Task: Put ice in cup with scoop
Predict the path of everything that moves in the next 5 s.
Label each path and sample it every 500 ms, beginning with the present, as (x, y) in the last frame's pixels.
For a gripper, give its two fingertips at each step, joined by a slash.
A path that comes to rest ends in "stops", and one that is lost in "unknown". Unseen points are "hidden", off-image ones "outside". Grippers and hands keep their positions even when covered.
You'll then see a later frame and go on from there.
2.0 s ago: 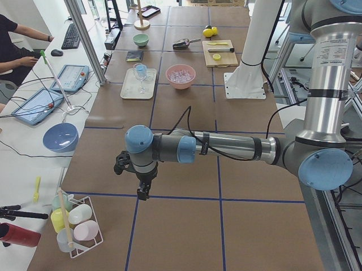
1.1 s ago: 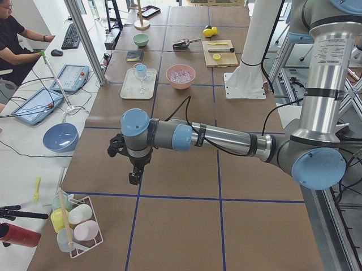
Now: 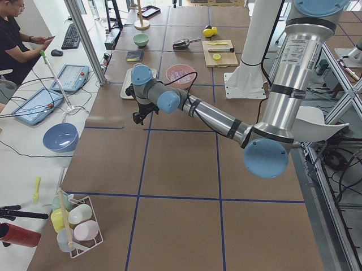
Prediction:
metal scoop: (183, 43) (183, 43) (183, 43) (183, 43) (183, 43) (183, 43) (181, 41) (178, 38) (175, 35) (171, 34) (166, 33)
robot's left gripper: (142, 123)/(156, 114) (147, 108)/(162, 100) (151, 97)/(166, 92) (156, 94)/(171, 89) (158, 94)/(173, 89) (159, 95)/(174, 90) (159, 95)/(174, 90) (159, 94)/(174, 89) (160, 90)/(175, 85) (161, 88)/(176, 84) (163, 86)/(177, 82)
robot's right gripper: (177, 10)/(176, 7) (179, 19)/(179, 15) (185, 29)/(185, 25) (192, 39)/(191, 33) (196, 45)/(195, 40) (197, 47)/(195, 42) (196, 46)/(196, 44) (195, 44)/(194, 43) (189, 39)/(189, 38) (183, 37)/(183, 36) (180, 35)/(179, 34)

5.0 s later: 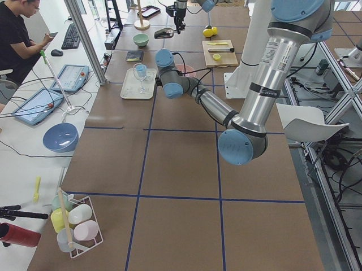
metal scoop: (166, 33) (170, 37) (173, 40) (177, 44) (179, 50) (180, 53) (181, 56) (181, 60) (182, 64) stops
robot's left gripper: (163, 86)/(178, 82) (168, 87)/(182, 85) (173, 90)/(186, 88) (176, 92)/(189, 91) (177, 91)/(189, 90) (176, 88)/(188, 87) stops
robot's right gripper: (180, 35)/(179, 34) (183, 36)/(181, 35) (186, 33)/(183, 32) (186, 37)/(184, 36) (187, 39)/(184, 39) (186, 41)/(184, 41) (185, 42)/(182, 41) (184, 44)/(181, 44) (186, 47)/(183, 46) stops

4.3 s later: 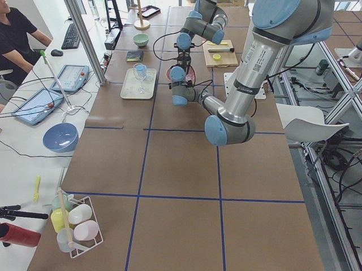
robot's right gripper: (187, 48)/(184, 48) (186, 49)/(183, 49) (185, 47)/(182, 47) (184, 45)/(181, 45) (184, 45)/(182, 46) (185, 48)/(182, 48) (184, 52)/(181, 52) (183, 55)/(180, 55) (182, 56)/(179, 56) (181, 59)/(178, 59) (181, 63)/(178, 62)

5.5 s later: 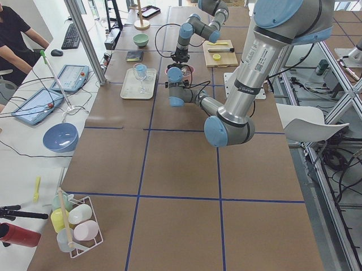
metal scoop: (178, 67) (176, 63) (172, 57) (165, 47) (157, 38) (151, 35) (148, 42) (148, 44) (149, 47) stops
robot's left gripper: (171, 87)/(184, 86) (171, 87)/(183, 86) (169, 90)/(182, 89) (160, 98)/(174, 96) (141, 114)/(156, 110) (131, 132)/(146, 124) (123, 144)/(138, 133) (122, 146)/(137, 135) (123, 147)/(138, 136) stops
robot's right gripper: (181, 65)/(178, 65) (179, 63)/(176, 63) (175, 55)/(173, 54) (169, 39)/(166, 38) (166, 33)/(164, 32) (164, 36)/(162, 35) (162, 41)/(161, 40) (164, 42)/(163, 41) (165, 44)/(163, 42) (166, 42)/(164, 40) (166, 41)/(165, 39)

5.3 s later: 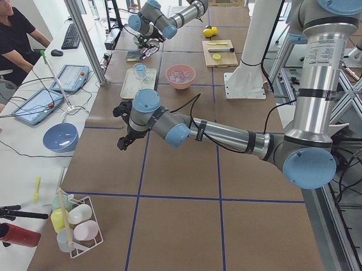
metal scoop: (150, 50) (151, 52) (152, 53) (152, 51) (151, 47) (151, 43) (155, 30) (163, 22) (172, 25) (178, 30) (183, 36)
robot's left gripper: (124, 148)/(141, 137) (125, 147)/(141, 136) (128, 147)/(144, 136) (128, 148)/(144, 137) (128, 148)/(144, 137) (129, 148)/(145, 137) (129, 149)/(145, 137) (129, 149)/(145, 137) (132, 152)/(147, 141) (132, 154)/(148, 142) (132, 156)/(148, 144)
robot's right gripper: (167, 41)/(165, 39) (167, 42)/(165, 40) (167, 42)/(165, 40) (167, 40)/(165, 39) (167, 39)/(165, 37) (167, 35)/(165, 33) (172, 24)/(171, 22) (179, 25)/(178, 23) (187, 31)/(187, 29) (192, 37)/(192, 35) (197, 43)/(197, 41)

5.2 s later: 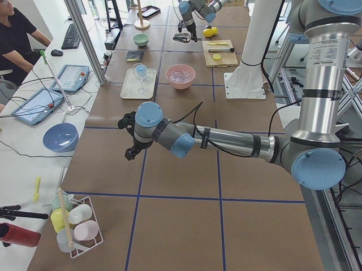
robot's left gripper: (133, 157)/(148, 145) (133, 159)/(148, 146) (133, 159)/(148, 146) (133, 159)/(148, 146) (132, 162)/(147, 149) (134, 182)/(147, 167) (144, 197)/(154, 179) (152, 199)/(159, 178) stops
robot's right gripper: (198, 44)/(198, 42) (199, 45)/(199, 43) (199, 45)/(199, 41) (192, 39)/(193, 33) (183, 24)/(184, 18) (182, 12)/(180, 7) (182, 8)/(182, 5) (182, 8)/(181, 4) stops

